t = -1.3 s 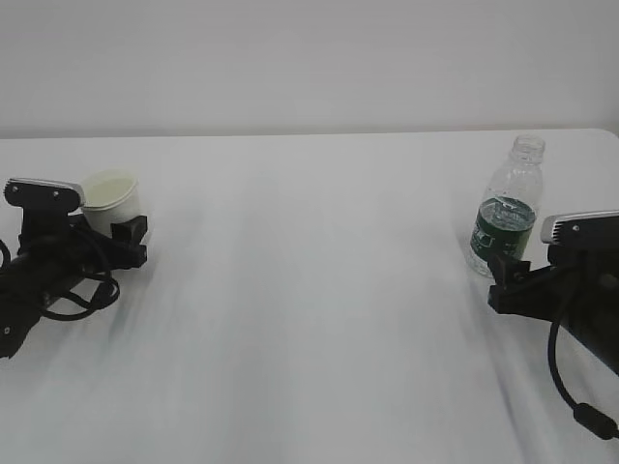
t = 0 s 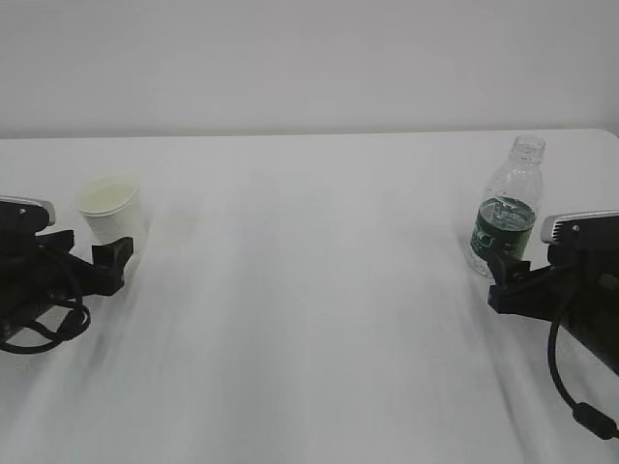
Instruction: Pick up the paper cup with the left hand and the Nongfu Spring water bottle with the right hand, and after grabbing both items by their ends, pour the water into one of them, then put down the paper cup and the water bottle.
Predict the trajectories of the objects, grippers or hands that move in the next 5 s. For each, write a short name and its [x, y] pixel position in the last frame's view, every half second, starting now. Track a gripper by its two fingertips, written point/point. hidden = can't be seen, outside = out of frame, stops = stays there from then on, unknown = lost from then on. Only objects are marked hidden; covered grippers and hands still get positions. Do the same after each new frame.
robot's left gripper: [79, 238]/[129, 244] [65, 244]/[116, 251] [42, 221]/[96, 228] [7, 157]/[65, 164] outside/[3, 118] outside outside outside stops
robot's right gripper: [493, 256]/[547, 251] [504, 228]/[560, 221] [511, 215]/[569, 204] [527, 193]/[589, 182] [548, 175]/[614, 163] [589, 158]/outside outside outside outside outside outside

